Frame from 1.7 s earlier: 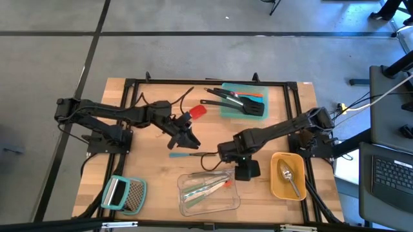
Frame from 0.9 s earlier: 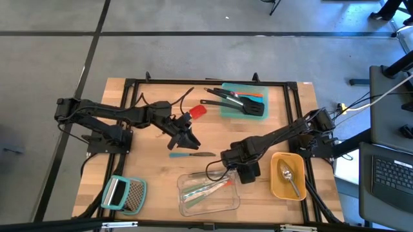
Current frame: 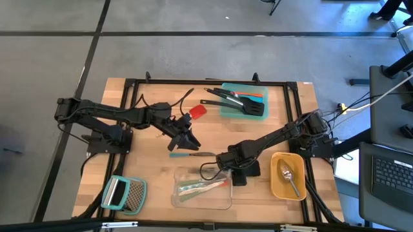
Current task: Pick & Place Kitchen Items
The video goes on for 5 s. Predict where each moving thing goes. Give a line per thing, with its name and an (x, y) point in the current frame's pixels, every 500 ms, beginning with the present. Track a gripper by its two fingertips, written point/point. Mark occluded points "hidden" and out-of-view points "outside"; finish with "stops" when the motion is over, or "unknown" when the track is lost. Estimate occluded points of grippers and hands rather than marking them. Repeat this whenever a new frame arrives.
black spatula with steel neck: (231, 169) (232, 169) (233, 169) (233, 169) (233, 170) (232, 171) (232, 167) (231, 160) (232, 155) (234, 151) (236, 142)
blue-handled knife: (192, 155) (192, 155) (192, 155) (192, 155) (192, 155) (192, 155) (192, 155) (191, 150) (189, 147) (188, 144) (188, 143)
robot's left gripper: (200, 146)/(198, 149) (200, 146)/(198, 149) (200, 145)/(199, 149) (200, 145)/(199, 149) (201, 145)/(199, 149) (201, 145)/(199, 149) (201, 145)/(199, 149) (201, 148)/(199, 152) (203, 144)/(199, 147) (203, 143)/(199, 146) (207, 128)/(204, 131)
robot's right gripper: (234, 175)/(233, 168) (237, 173)/(236, 170) (237, 173)/(237, 170) (237, 175)/(237, 169) (235, 175)/(234, 169) (239, 174)/(238, 167) (236, 171)/(236, 165) (233, 161)/(235, 155) (235, 161)/(236, 155) (235, 160)/(236, 157) (238, 146)/(239, 144)

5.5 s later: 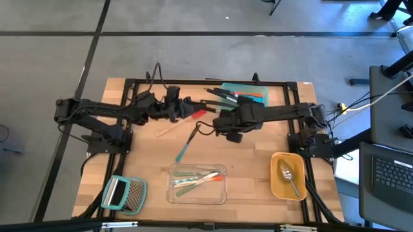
black spatula with steel neck: (235, 115) (236, 97) (238, 94) (240, 92) (240, 93) (239, 98) (239, 99) (238, 99) (238, 93) (238, 92) (237, 111)
robot's left gripper: (206, 105)/(203, 107) (195, 83)/(191, 82) (194, 74)/(191, 73) (197, 77)/(198, 80) (205, 90)/(206, 95) (209, 100)/(210, 105) (210, 105)/(211, 109) (208, 105)/(208, 106) (205, 92)/(205, 94) (205, 87)/(204, 89) (206, 107)/(205, 109)
robot's right gripper: (236, 117)/(237, 114) (237, 95)/(238, 93) (250, 86)/(251, 84) (252, 87)/(253, 85) (244, 98)/(244, 95) (242, 98)/(242, 96) (240, 99)/(241, 96) (239, 104)/(239, 100) (226, 115)/(230, 101) (222, 121)/(224, 112) (239, 137)/(236, 127)

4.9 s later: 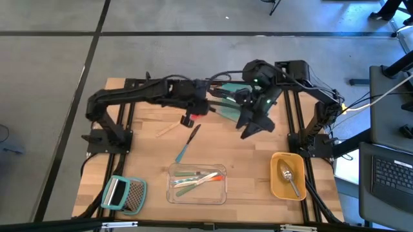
black spatula with steel neck: (237, 108) (237, 120) (234, 118) (232, 117) (230, 117) (232, 111) (237, 101) (240, 97) (241, 99) (242, 100) (240, 104)
robot's left gripper: (206, 105)/(205, 106) (202, 110)/(202, 112) (199, 106)/(198, 107) (195, 108)/(195, 110) (194, 105)/(193, 108) (186, 88)/(187, 97) (175, 71)/(178, 79) (179, 69)/(183, 75) (189, 66)/(194, 72) (194, 69)/(199, 74) (194, 70)/(199, 76)
robot's right gripper: (242, 139)/(237, 129) (228, 124)/(227, 115) (220, 132)/(218, 127) (220, 130)/(219, 129) (218, 128)/(218, 127) (221, 109)/(221, 106) (234, 104)/(235, 102) (232, 102)/(232, 100) (234, 104)/(234, 102) (237, 107)/(237, 105) (237, 109)/(239, 104)

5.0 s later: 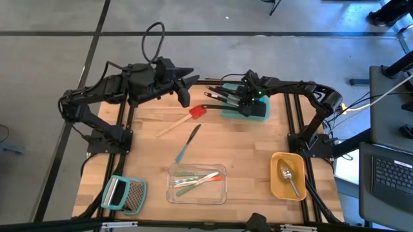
blue-handled knife: (188, 143) (188, 143) (188, 143) (188, 143) (188, 143) (189, 144) (193, 148) (197, 152) (201, 155) stops
robot's left gripper: (194, 70)/(199, 76) (193, 70)/(198, 76) (190, 71)/(195, 78) (190, 84)/(195, 90) (187, 120)/(191, 123) (193, 131)/(193, 131) (194, 135)/(194, 135) (201, 144)/(201, 144) (209, 149)/(209, 149) (210, 143)/(210, 143) (195, 143)/(195, 144)
robot's right gripper: (237, 109)/(239, 104) (240, 106)/(242, 100) (232, 104)/(234, 98) (224, 119)/(223, 112) (219, 124)/(217, 116) (220, 126)/(220, 122) (232, 128)/(232, 128) (236, 129)/(236, 129) (232, 135)/(232, 135) (228, 135)/(228, 134) (217, 141)/(214, 133)

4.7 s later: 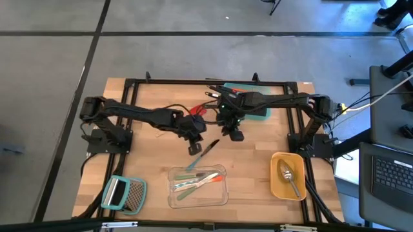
blue-handled knife: (203, 155) (203, 155) (203, 155) (202, 146) (199, 141) (198, 142) (198, 142) (197, 142) (196, 142) (193, 141) (189, 140)
robot's left gripper: (203, 140)/(203, 140) (193, 148)/(193, 149) (188, 140)/(188, 140) (185, 137)/(185, 138) (181, 134)/(181, 135) (179, 148)/(180, 149) (184, 139)/(184, 139) (183, 135)/(183, 136) (181, 124)/(184, 127) (181, 135)/(182, 140) (178, 136)/(178, 141)
robot's right gripper: (223, 136)/(222, 133) (217, 147)/(213, 138) (215, 151)/(212, 142) (214, 146)/(214, 142) (212, 148)/(213, 145) (212, 151)/(213, 147) (211, 151)/(212, 146) (212, 149)/(212, 144) (209, 148)/(209, 142) stops

